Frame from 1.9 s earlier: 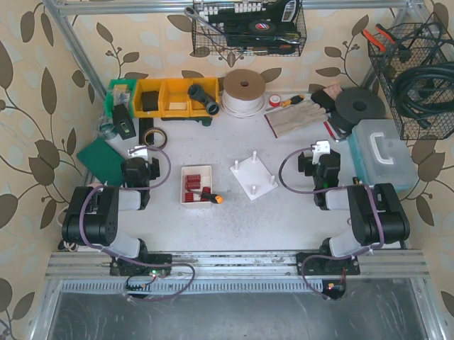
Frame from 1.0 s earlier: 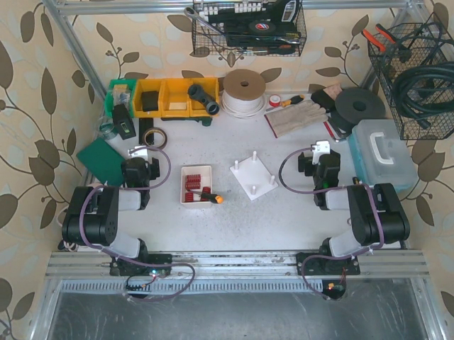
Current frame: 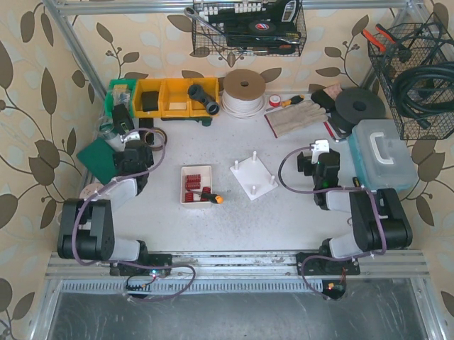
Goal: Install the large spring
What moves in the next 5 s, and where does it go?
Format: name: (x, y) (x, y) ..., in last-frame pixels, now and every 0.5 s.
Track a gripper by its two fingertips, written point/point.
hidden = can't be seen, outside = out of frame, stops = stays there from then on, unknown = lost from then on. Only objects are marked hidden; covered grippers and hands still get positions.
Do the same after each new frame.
robot's left gripper: (119, 154)/(142, 150) (109, 152)/(132, 141) (152, 196)/(168, 178) (188, 200)/(198, 182) (205, 204)/(214, 185) (208, 208)/(216, 189) (211, 203)/(217, 190) (211, 204)/(218, 190) (214, 202)/(219, 193) stops
robot's right gripper: (302, 153)/(329, 150) (305, 126)/(335, 130) (269, 173)/(292, 181) (272, 168)/(298, 177) (271, 167)/(297, 175) (270, 166)/(295, 175) (268, 168)/(293, 175) stops

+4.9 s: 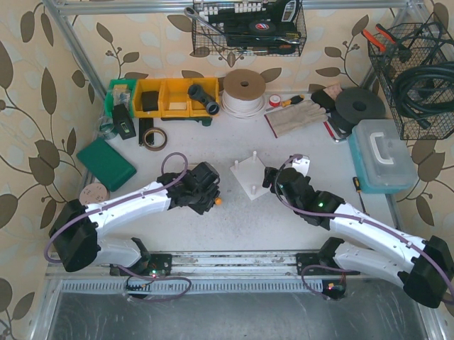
orange and black screwdriver: (204, 196) (203, 188) (199, 175) (186, 152) (178, 133) (176, 131) (175, 136) (183, 141) (190, 143) stops
robot's left gripper: (212, 202)/(217, 195) (214, 193)/(220, 186) (210, 178)/(216, 171) (192, 144)/(198, 136) (187, 139)/(192, 132) (187, 137)/(192, 131) (184, 143)/(189, 137) (193, 148)/(198, 142) (200, 150)/(205, 144) (200, 152)/(210, 141) (196, 144)/(208, 131)
robot's right gripper: (266, 169)/(292, 175) (266, 169)/(292, 175) (266, 170)/(291, 176) (265, 170)/(291, 176) (264, 170)/(291, 175) (263, 167)/(290, 171) (261, 167)/(288, 169) (260, 167)/(288, 169) (260, 167)/(287, 169) (257, 169)/(285, 170) (256, 169)/(283, 170)

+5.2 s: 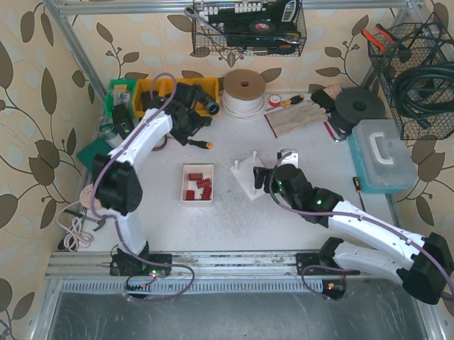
robot's left gripper: (189, 141)/(202, 128) (183, 173)/(201, 165) (164, 191)/(182, 183) (185, 178)/(204, 179) (190, 185)/(206, 182) (193, 186)/(208, 180) (196, 185)/(212, 178) (197, 185)/(213, 177) (199, 186)/(213, 180) (193, 185)/(204, 181) (200, 188)/(212, 182)
robot's right gripper: (255, 169)/(282, 169) (248, 174)/(274, 173) (231, 173)/(256, 167) (240, 178)/(265, 172) stops

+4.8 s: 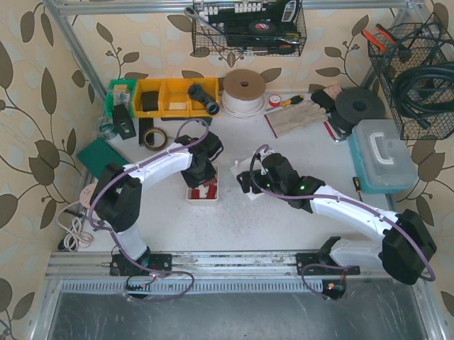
large red spring: (211, 192) (212, 192) (212, 193) (212, 193) (211, 190) hidden (201, 174) (203, 171) (204, 166) stops
robot's left gripper: (197, 186)/(207, 180) (203, 194)/(216, 190) (205, 195)/(219, 194) (204, 197)/(213, 196) (202, 193)/(211, 193) (199, 183)/(207, 180) (201, 180)/(207, 174) (203, 173)/(206, 165) (205, 167)/(207, 159) stops
robot's right gripper: (238, 177)/(262, 173) (238, 177)/(262, 173) (238, 177)/(261, 173) (237, 177)/(260, 173) (237, 177)/(260, 173) (233, 174)/(256, 170) (228, 162)/(248, 161) (220, 163)/(235, 168) (208, 171)/(222, 171) (207, 170)/(220, 170) (204, 165)/(216, 166)

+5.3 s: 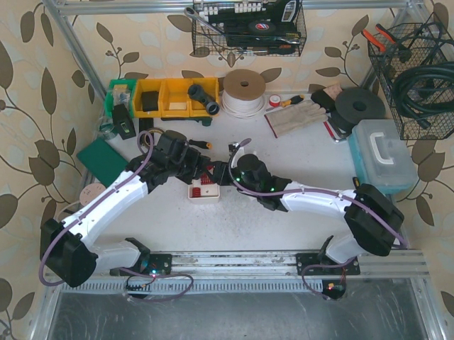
large red spring: (207, 166) (208, 166) (208, 166) (209, 166) (214, 164) (227, 162) (244, 162) (259, 162) (260, 156) (258, 148) (260, 147)
robot's left gripper: (206, 168)/(209, 159) (207, 168)/(209, 159) (206, 168)/(209, 159) (206, 168)/(209, 159) (201, 172)/(209, 152) (187, 169)/(204, 160) (195, 182)/(212, 181) (192, 182)/(211, 181) (190, 182)/(208, 181) (186, 180)/(205, 178) (184, 178)/(204, 176)
robot's right gripper: (203, 166)/(214, 166) (204, 165)/(210, 165) (204, 165)/(209, 165) (204, 165)/(210, 165) (211, 165)/(217, 165) (229, 163)/(236, 161) (246, 166)/(254, 164) (259, 165)/(266, 162) (263, 155)/(271, 152) (256, 149)/(263, 146) (258, 149)/(265, 146)

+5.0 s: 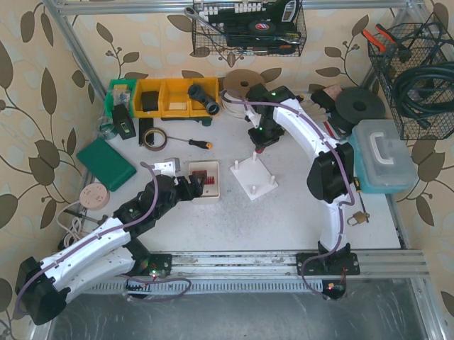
large red spring: (260, 147) (258, 148) (257, 149) (256, 153) (256, 156) stops
robot's left gripper: (184, 178)/(204, 176) (184, 178)/(204, 175) (183, 178)/(203, 175) (183, 178)/(203, 175) (183, 178)/(203, 175) (183, 178)/(203, 175) (182, 179)/(202, 175) (189, 178)/(209, 174) (201, 178)/(220, 177) (198, 179)/(213, 178) (200, 181)/(217, 180)
robot's right gripper: (258, 149)/(265, 146) (256, 151)/(263, 148) (255, 151)/(261, 148) (254, 155)/(260, 152) (254, 157)/(260, 154) (253, 156)/(262, 153) (257, 142)/(268, 138) (268, 143)/(288, 144) (262, 163)/(279, 166) (258, 159)/(274, 161) (258, 159)/(274, 161)

